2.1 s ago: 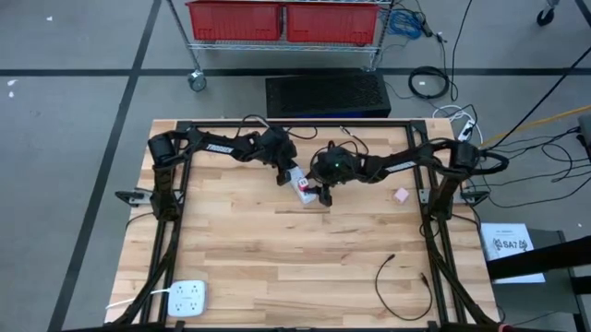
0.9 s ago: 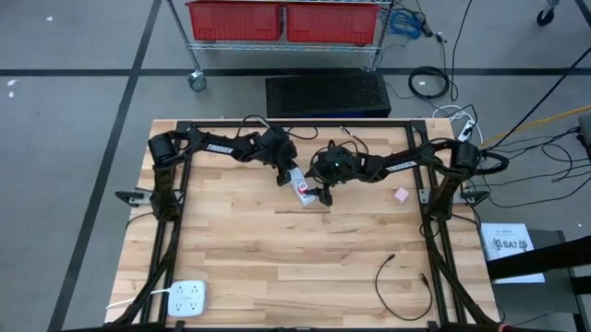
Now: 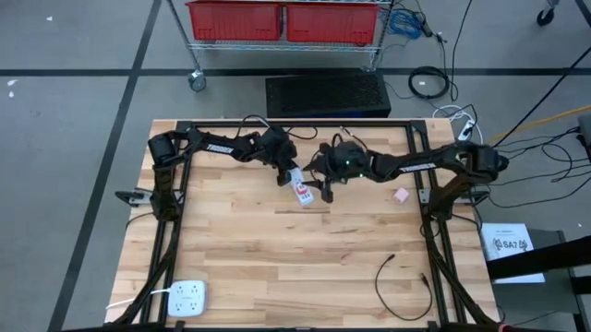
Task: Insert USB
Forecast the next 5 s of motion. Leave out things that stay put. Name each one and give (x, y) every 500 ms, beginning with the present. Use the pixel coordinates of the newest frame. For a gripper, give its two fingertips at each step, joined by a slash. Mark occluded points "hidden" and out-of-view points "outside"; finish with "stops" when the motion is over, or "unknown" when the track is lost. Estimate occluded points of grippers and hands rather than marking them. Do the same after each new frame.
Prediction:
robot's right gripper: (302, 182)/(302, 171) (302, 186)/(302, 185) (299, 187)/(299, 187) (297, 185)/(297, 184) (324, 176)/(326, 170) (319, 157)/(326, 152) (321, 156)/(324, 154) (313, 152)/(323, 151) (322, 156)/(328, 150) (317, 145)/(320, 135) (313, 149)/(313, 139)

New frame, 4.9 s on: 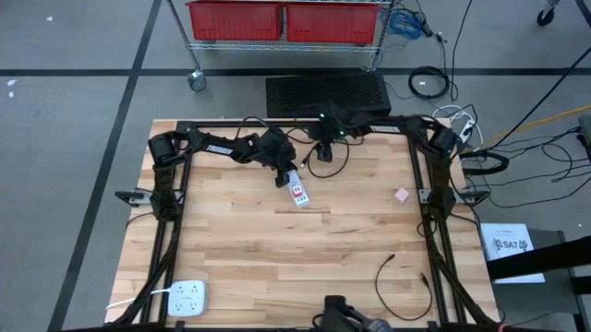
black USB cable: (331, 153) (333, 157) (336, 161) (340, 164) (342, 189) (341, 188) stops
robot's left gripper: (297, 170)/(297, 170) (297, 169)/(297, 169) (297, 168)/(297, 168) (299, 163)/(299, 163) (300, 163)/(300, 164) (302, 150)/(302, 151) (306, 156)/(307, 166) (306, 156)/(308, 167) (307, 162)/(309, 173) (308, 162)/(309, 170) (311, 165)/(311, 165)
robot's right gripper: (312, 148)/(313, 137) (317, 153)/(317, 146) (322, 147)/(322, 146) (332, 148)/(332, 148) (334, 162)/(334, 162) (335, 160)/(335, 160) (325, 165)/(325, 165) (321, 164)/(321, 164) stops

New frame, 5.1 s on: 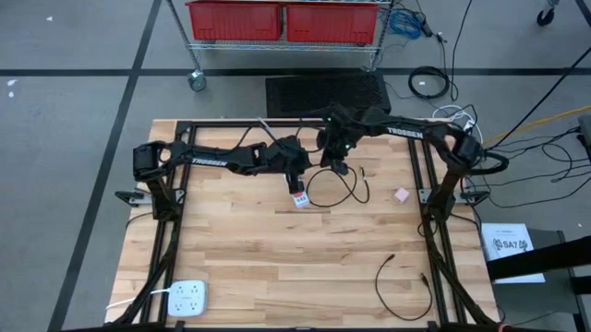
black USB cable: (338, 185) (338, 185) (338, 185) (339, 186) (343, 172) (344, 171) (332, 166) (309, 164) (309, 161) (310, 158) (309, 155)
robot's left gripper: (311, 165)/(311, 165) (312, 163)/(313, 170) (310, 158)/(312, 167) (318, 166)/(318, 168) (323, 161)/(323, 161) (329, 157)/(329, 157) (313, 142)/(313, 142) (300, 135)/(300, 136) (297, 128)/(297, 128) (298, 129)/(298, 129) (300, 143)/(300, 143)
robot's right gripper: (321, 167)/(321, 167) (321, 165)/(321, 165) (321, 166)/(321, 166) (323, 168)/(323, 168) (330, 151)/(329, 149) (330, 152)/(329, 145) (327, 147)/(328, 141) (316, 170)/(315, 163) (330, 144)/(332, 138) (321, 159)/(320, 152) (305, 148)/(305, 142)

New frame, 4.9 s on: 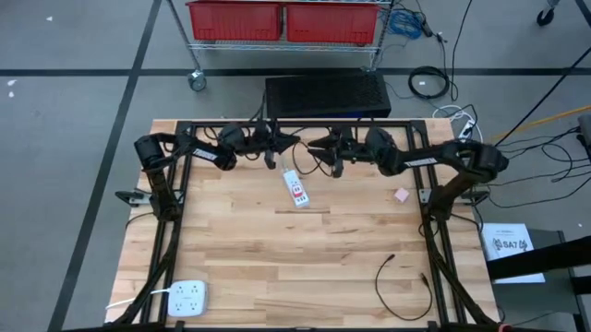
robot's left gripper: (300, 139)/(300, 140) (300, 155)/(300, 155) (299, 160)/(299, 160) (300, 159)/(299, 160) (301, 153)/(299, 156) (302, 141)/(300, 151) (303, 133)/(307, 144) (298, 132)/(304, 141) (295, 131)/(300, 139) stops
robot's right gripper: (307, 150)/(308, 144) (294, 154)/(293, 142) (292, 155)/(291, 151) (296, 146)/(296, 146) (302, 143)/(302, 143) (304, 140)/(304, 140) (307, 133)/(307, 133) (305, 132)/(305, 132) (302, 132)/(302, 132) (302, 128)/(302, 128) (302, 127)/(302, 127)

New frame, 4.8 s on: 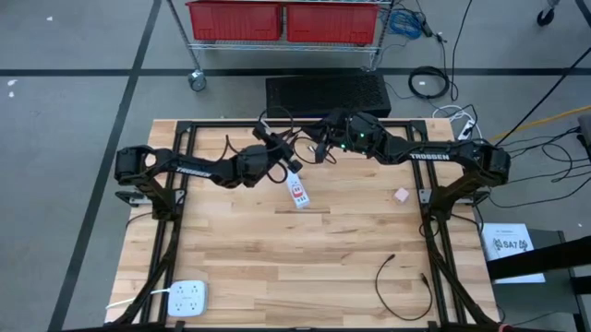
black USB cable: (314, 149) (314, 150) (314, 149) (314, 149) (315, 150) (318, 151) (320, 153) (325, 157) (327, 164) (326, 172) (323, 180)
robot's left gripper: (293, 129)/(298, 134) (298, 131)/(302, 136) (300, 134)/(300, 134) (296, 129)/(301, 135) (298, 127)/(305, 135) (301, 129)/(304, 131) (308, 137)/(309, 137) (316, 151)/(316, 152) (310, 165)/(310, 166) (305, 182)/(305, 182) (298, 182)/(298, 183)
robot's right gripper: (302, 127)/(302, 127) (303, 126)/(303, 126) (304, 124)/(304, 124) (304, 124)/(304, 124) (303, 125)/(303, 125) (304, 126)/(304, 126) (306, 129)/(306, 129) (309, 137)/(310, 136) (320, 140)/(323, 135) stops

